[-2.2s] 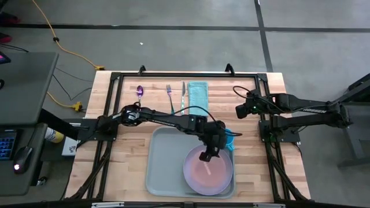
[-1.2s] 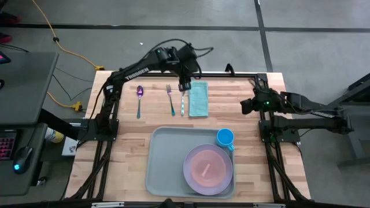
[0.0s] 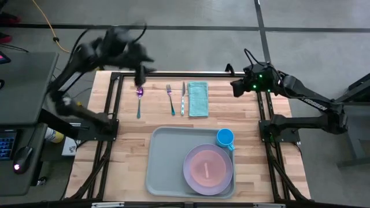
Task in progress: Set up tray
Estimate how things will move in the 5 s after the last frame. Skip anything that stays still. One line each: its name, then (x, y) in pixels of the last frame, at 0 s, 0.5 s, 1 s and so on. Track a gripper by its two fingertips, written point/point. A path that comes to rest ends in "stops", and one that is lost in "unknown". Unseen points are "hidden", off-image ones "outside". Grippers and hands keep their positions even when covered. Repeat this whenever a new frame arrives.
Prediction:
teal folded napkin: (198, 99) (198, 99) (198, 99) (198, 99) (198, 99) (198, 99) (198, 99) (196, 99) (194, 99) (191, 100) (190, 101)
robot's left gripper: (152, 61)/(155, 71) (141, 94)/(146, 99) (139, 91)/(144, 96) (139, 91)/(144, 97) (142, 91)/(147, 98) (143, 93)/(147, 100) stops
robot's right gripper: (230, 83)/(232, 82) (227, 85)/(229, 84) (213, 79)/(215, 78) (206, 87)/(212, 86) (203, 86)/(211, 86) (202, 93)/(210, 93) (198, 98)/(205, 98) (195, 100)/(202, 99) (197, 100)/(201, 100) (198, 101)/(200, 101) (198, 101)/(198, 101)

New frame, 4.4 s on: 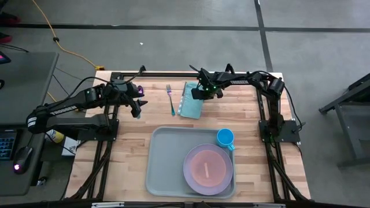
teal folded napkin: (192, 100) (189, 101) (191, 102) (194, 104) (195, 109) stops
robot's right gripper: (198, 101)/(200, 101) (199, 101)/(199, 101) (198, 97)/(198, 97) (196, 94)/(196, 94) (190, 103)/(190, 103) (201, 96)/(201, 96) (200, 108)/(200, 108) (197, 111)/(200, 107) (194, 95)/(200, 92) (192, 90)/(198, 89) (200, 106)/(206, 104)

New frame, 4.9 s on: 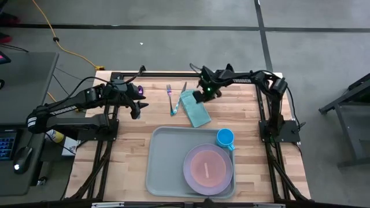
teal folded napkin: (195, 108) (195, 108) (195, 108) (193, 108) (189, 106) (185, 104) (184, 104) (182, 103) stops
robot's right gripper: (197, 103)/(203, 102) (205, 112)/(212, 109) (202, 120)/(209, 118) (196, 122)/(202, 121) (188, 122)/(194, 120) (184, 116)/(190, 116) (184, 117)/(188, 117) (185, 115)/(185, 115) (182, 112)/(182, 112) (181, 103)/(181, 103) (183, 96)/(183, 96)

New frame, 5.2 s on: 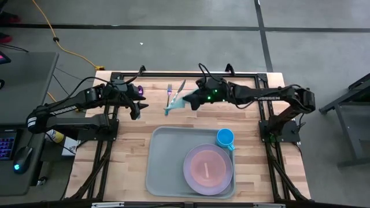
teal folded napkin: (183, 101) (182, 120) (170, 134) (157, 145) (164, 150) (171, 161) (171, 160) (171, 159) (170, 159) (168, 161) (168, 162)
robot's left gripper: (146, 98)/(148, 105) (146, 98)/(149, 105) (150, 99)/(152, 106) (146, 102)/(148, 109) (140, 101)/(141, 109) stops
robot's right gripper: (182, 99)/(182, 99) (178, 116)/(178, 116) (175, 130)/(175, 130) (154, 140)/(154, 140) (158, 155)/(158, 155) (171, 175)/(171, 175) (172, 172)/(172, 172) (168, 165)/(168, 165) (168, 168)/(168, 168) (168, 172)/(168, 172) (167, 175)/(169, 174)

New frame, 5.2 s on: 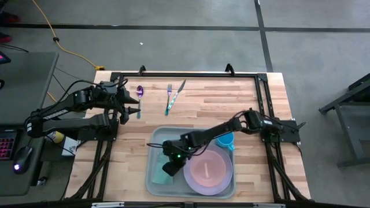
robot's left gripper: (139, 102)/(141, 110) (140, 103)/(141, 111) (140, 113)/(139, 121) (146, 126)/(145, 131) (155, 134)/(156, 139) (165, 136)/(164, 143) (167, 139)/(162, 146) (167, 138)/(163, 145) (172, 138)/(168, 145) stops
robot's right gripper: (169, 176)/(172, 173) (164, 163)/(166, 160) (177, 142)/(177, 142) (205, 115)/(205, 115) (224, 101)/(224, 101) (228, 103)/(228, 103) (228, 109)/(228, 109) stops

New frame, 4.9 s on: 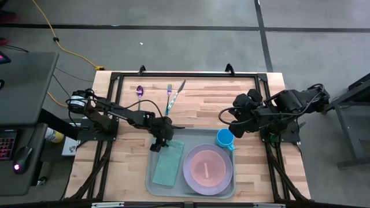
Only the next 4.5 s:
teal folded napkin: (168, 162) (168, 162) (168, 163) (173, 154) (173, 157) (164, 159) (167, 158) (170, 158) stops
robot's left gripper: (172, 140)/(169, 147) (173, 140)/(169, 147) (171, 142)/(170, 146) (172, 137)/(172, 137) (171, 141)/(171, 142) (166, 141)/(165, 142) (170, 140)/(170, 141) (172, 139)/(172, 141) (173, 138)/(172, 143) (174, 133)/(173, 142)

